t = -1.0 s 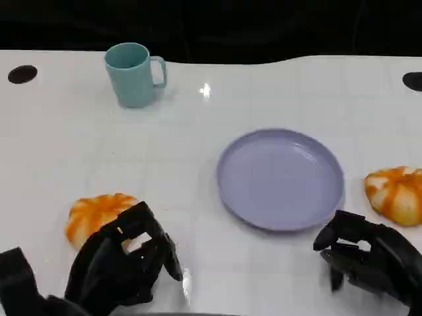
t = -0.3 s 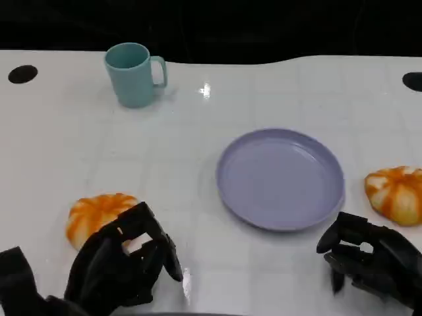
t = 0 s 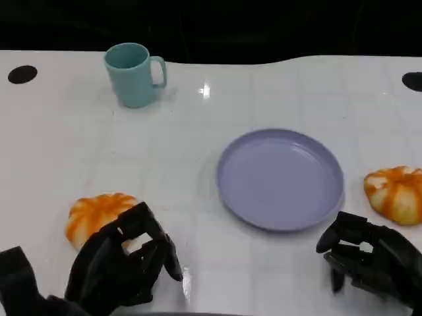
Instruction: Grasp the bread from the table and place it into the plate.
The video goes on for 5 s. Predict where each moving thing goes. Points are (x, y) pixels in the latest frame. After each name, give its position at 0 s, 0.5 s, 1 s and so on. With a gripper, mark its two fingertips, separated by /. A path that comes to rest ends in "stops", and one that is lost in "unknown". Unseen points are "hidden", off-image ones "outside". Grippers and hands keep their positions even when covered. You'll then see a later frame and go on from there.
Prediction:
orange striped bread roll: (104, 223) (104, 223) (104, 223) (104, 223) (104, 223) (107, 220) (109, 213) (111, 205) (132, 193) (171, 168) (212, 155)
left gripper: (164, 251)/(180, 280) (173, 254)/(181, 196) (122, 255)/(143, 161) (108, 253)/(128, 171) (103, 249)/(125, 188) (105, 242)/(125, 203) (109, 236)/(133, 198) (112, 230)/(135, 190) (131, 218)/(157, 178) (166, 193)/(195, 154) (204, 178)/(235, 141)

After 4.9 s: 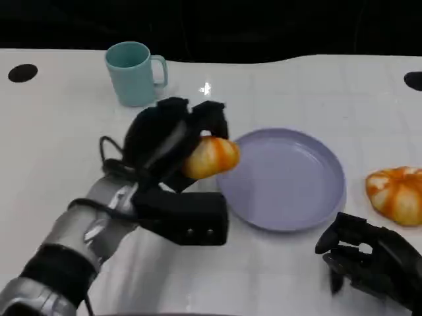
orange striped bread roll: (203, 157) (247, 149) (268, 151) (266, 154) (266, 164) (265, 182) (266, 192) (267, 196) stops
left gripper: (195, 180)/(226, 142) (238, 172)/(271, 136) (257, 172)/(292, 139) (257, 176)/(293, 135) (255, 180)/(290, 131) (253, 176)/(292, 123) (251, 178)/(286, 120) (245, 189)/(273, 125) (235, 211)/(251, 140) (220, 218)/(225, 173) (204, 231)/(207, 217)

